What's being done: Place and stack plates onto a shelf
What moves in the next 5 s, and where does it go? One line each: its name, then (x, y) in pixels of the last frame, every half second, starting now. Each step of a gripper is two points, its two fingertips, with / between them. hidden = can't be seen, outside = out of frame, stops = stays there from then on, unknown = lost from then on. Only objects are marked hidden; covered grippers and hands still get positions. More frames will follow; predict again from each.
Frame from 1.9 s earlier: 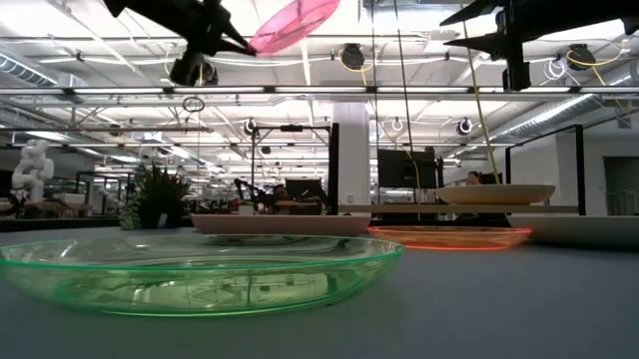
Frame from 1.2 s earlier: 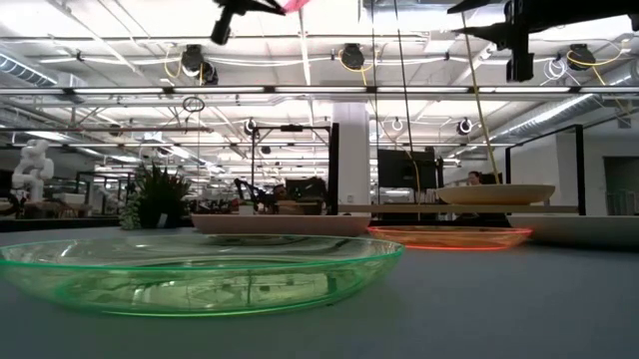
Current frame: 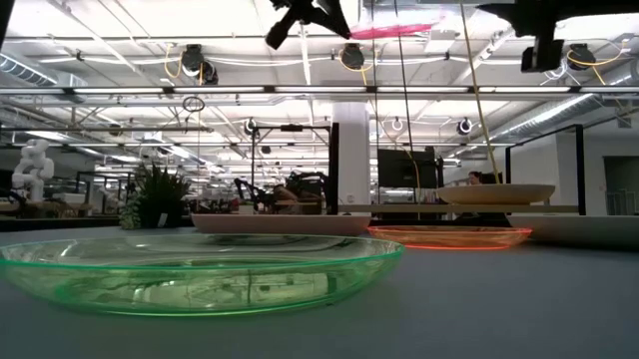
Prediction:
translucent pink plate: (390, 31) (385, 45) (408, 77) (401, 106) (393, 135) (388, 156) (387, 166) (396, 175) (393, 194) stops
robot's left gripper: (349, 36)/(349, 36) (342, 57)/(342, 57) (386, 97)/(386, 97) (385, 133)/(385, 133) (374, 149)/(374, 149) (365, 165)/(365, 165) (363, 176)/(363, 176) (376, 187)/(376, 187) (376, 185)/(377, 182) (388, 181)/(390, 177) (433, 102)/(435, 97)
robot's right gripper: outside/(475, 3) outside outside outside outside outside outside outside outside outside outside

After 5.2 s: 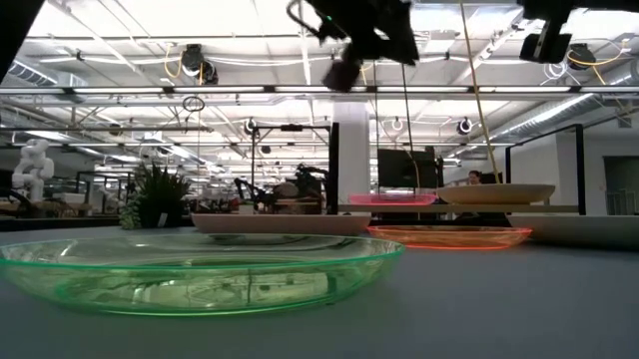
robot's left gripper: (413, 61)/(416, 56) (339, 9)/(343, 5) (302, 4)/(305, 0) (305, 25)/(307, 21) (304, 25)/(307, 20) (293, 36)/(296, 32) (282, 40)/(285, 36) stops
robot's right gripper: outside (439, 26)/(439, 26) (407, 50)/(407, 50) (429, 119)/(429, 119) (416, 166)/(416, 166) (405, 188)/(405, 188) (403, 187)/(403, 187) (412, 200)/(412, 200) (406, 197)/(406, 197) (398, 196)/(398, 196) (397, 174)/(397, 174)

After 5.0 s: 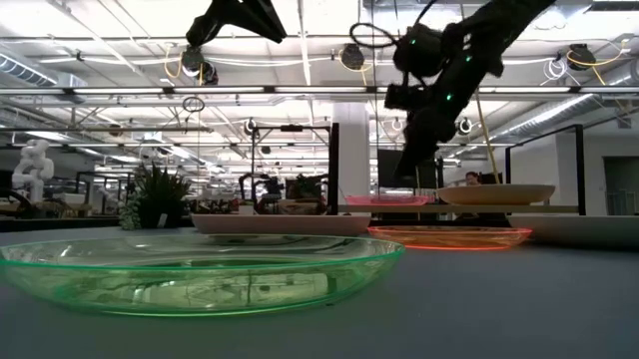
grey plate: (593, 230) (593, 230) (593, 230) (593, 230) (593, 230) (593, 230) (593, 230) (593, 199) (573, 100) (527, 79) (481, 87)
robot's left gripper: (283, 41)/(286, 37) (284, 46)/(286, 42) (284, 45)/(286, 40) (284, 45)/(286, 41) (280, 24)/(282, 19) (273, 6)/outside (264, 15)/(267, 9) (259, 26)/(262, 21) (263, 32)/(265, 28) (263, 30)/(264, 26) (265, 35)/(266, 31)
robot's right gripper: (397, 174)/(397, 174) (454, 124)/(454, 124) (597, 98)/(597, 98) outside outside outside outside outside outside (538, 32)/(538, 32) (487, 67)/(487, 67)

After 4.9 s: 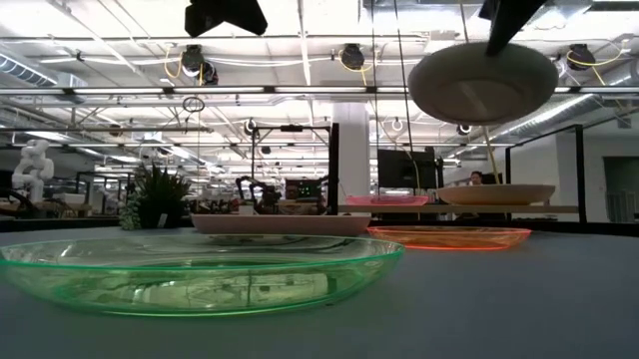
grey plate: (482, 84) (478, 101) (481, 112) (486, 125) (489, 145) (492, 164) (486, 173) (483, 176) (483, 186) stops
robot's left gripper: (264, 33)/(265, 29) (268, 44)/(270, 41) (270, 52)/(272, 48) stops
robot's right gripper: (490, 59)/(490, 59) (481, 89)/(481, 89) (486, 101)/(486, 101) (481, 118)/(481, 118) (495, 158)/(495, 158) (494, 170)/(494, 170) (487, 170)/(487, 170) (483, 170)/(483, 170) (485, 170)/(484, 170) (502, 195)/(502, 195) (504, 182)/(504, 182)

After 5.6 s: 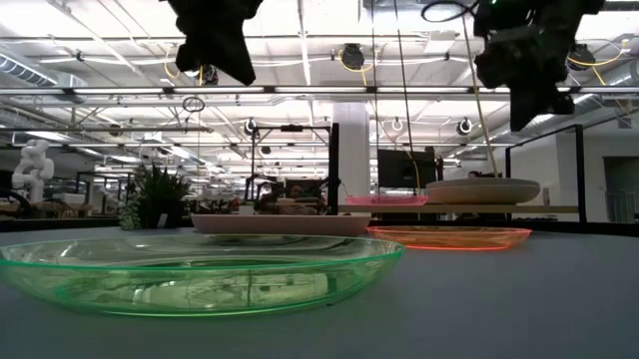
robot's left gripper: (251, 83)/(253, 79) (186, 116)/(187, 111) (43, 135)/(30, 114) outside outside outside outside outside outside outside outside
robot's right gripper: (512, 130)/(512, 130) (488, 83)/(488, 83) (472, 50)/(472, 50) outside outside outside outside outside outside stops

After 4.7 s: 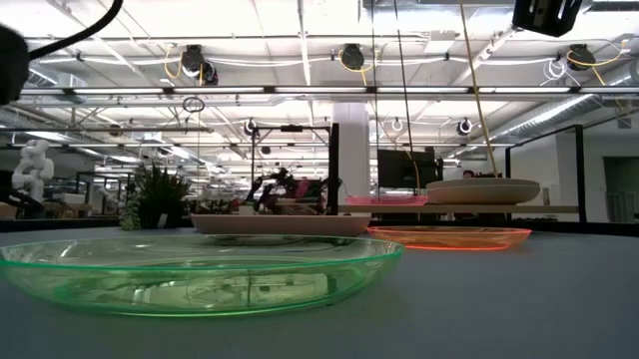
translucent blue plate: hidden (55, 42) (140, 8) (264, 0) hidden hidden (323, 2) (343, 15) (343, 19) (347, 19) (351, 16)
robot's left gripper: outside outside (110, 40)/(110, 40) (267, 6)/(267, 6) outside outside (290, 17)/(290, 17) (288, 26)/(288, 26) (290, 32)/(290, 32) (290, 32)/(290, 32) (295, 17)/(300, 11)
robot's right gripper: outside outside outside outside outside outside outside outside (404, 11)/(410, 21) (398, 25)/(399, 27) (399, 29)/(399, 29)

